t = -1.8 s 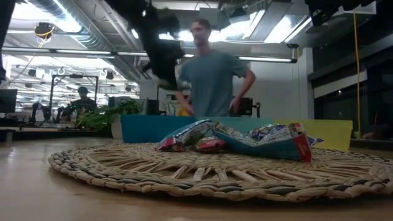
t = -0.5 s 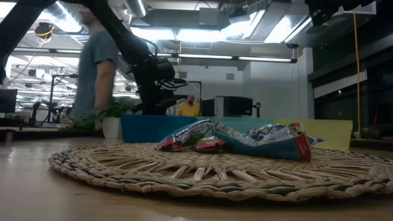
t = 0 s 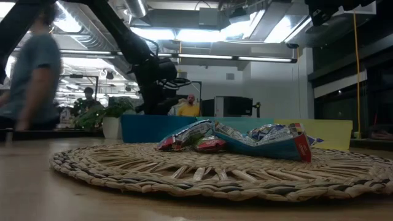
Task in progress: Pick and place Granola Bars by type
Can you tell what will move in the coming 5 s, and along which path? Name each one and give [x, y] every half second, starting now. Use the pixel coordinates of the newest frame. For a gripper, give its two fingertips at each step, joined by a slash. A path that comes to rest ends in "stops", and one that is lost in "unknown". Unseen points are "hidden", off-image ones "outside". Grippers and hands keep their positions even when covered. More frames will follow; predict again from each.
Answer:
robot's left gripper: [162, 130]/[165, 130] [171, 114]/[176, 113] [182, 83]/[187, 80] [186, 31]/[190, 24] outside outside [205, 7]/outside [203, 81]/[212, 70] [184, 112]/[201, 104] [179, 137]/[198, 132] [176, 138]/[188, 135]

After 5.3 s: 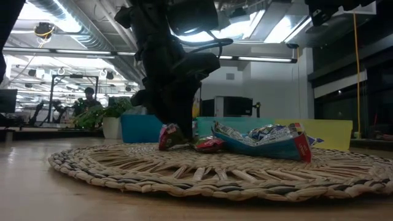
granola bar with red ends: [176, 136] [174, 113] [183, 65] [186, 50] [190, 35] [211, 53] [224, 83] [225, 114] hidden hidden hidden
robot's left gripper: [179, 137]/[185, 136] [177, 122]/[181, 120] [187, 61]/[190, 58] [185, 30]/[187, 26] [194, 36]/[196, 33] [215, 52]/[216, 50] [227, 82]/[229, 80] [228, 113]/[230, 112] [225, 123]/[227, 122] [225, 120]/[229, 117] [237, 69]/[239, 64]

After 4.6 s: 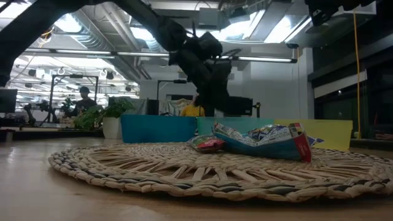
granola bar with red ends: [208, 144] [208, 144] [208, 144] [208, 144] [208, 144] [208, 144] [208, 144] [208, 144] [205, 142] [201, 133] [199, 126]
blue and red granola bar: [264, 144] [264, 144] [264, 144] [264, 144] [264, 144] [264, 144] [264, 144] [264, 144] [265, 144] [268, 144] [275, 144]
robot's left gripper: [228, 113]/[231, 110] [238, 57]/[240, 52] [229, 5]/outside [205, 8]/outside [195, 14]/[198, 4] [187, 33]/[194, 26] [187, 97]/[198, 94] [192, 119]/[213, 116] [192, 136]/[215, 134] [191, 145]/[214, 144] [195, 144]/[204, 143]

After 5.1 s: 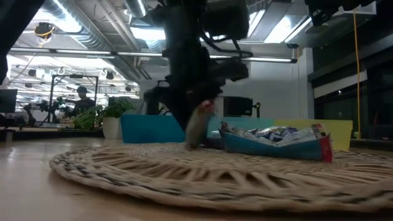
granola bar with red ends: [199, 124] [191, 68] [187, 22] [196, 14] [206, 6] [218, 34] [225, 72] [223, 100] [216, 122] hidden hidden
robot's left gripper: [191, 138]/[198, 138] [187, 86]/[192, 84] [187, 35]/[191, 32] [198, 18]/[200, 14] [214, 14]/[215, 10] [226, 43]/[227, 39] [237, 75]/[238, 73] [228, 115]/[230, 114] [220, 125]/[221, 125] [220, 129]/[221, 130] [221, 129]/[221, 130]

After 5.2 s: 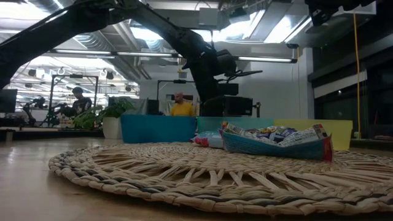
robot's left gripper: [221, 130]/[221, 130] [228, 99]/[231, 93] [225, 17]/[227, 4] outside outside outside [105, 8]/outside [108, 52]/[100, 37] [101, 50]/[93, 40] [103, 56]/[96, 48] [106, 57]/[100, 50]

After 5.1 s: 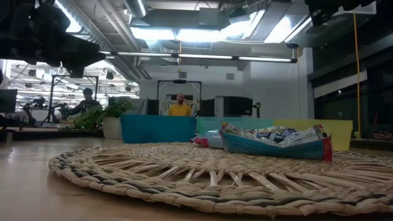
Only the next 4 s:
robot's right gripper: [308, 1]/[306, 3] [308, 1]/[306, 3] [308, 1]/[306, 3] [308, 1]/[306, 3] [308, 1]/[306, 3] [308, 1]/[306, 3] [308, 1]/[306, 3] [306, 1]/[305, 4] outside/[297, 4]

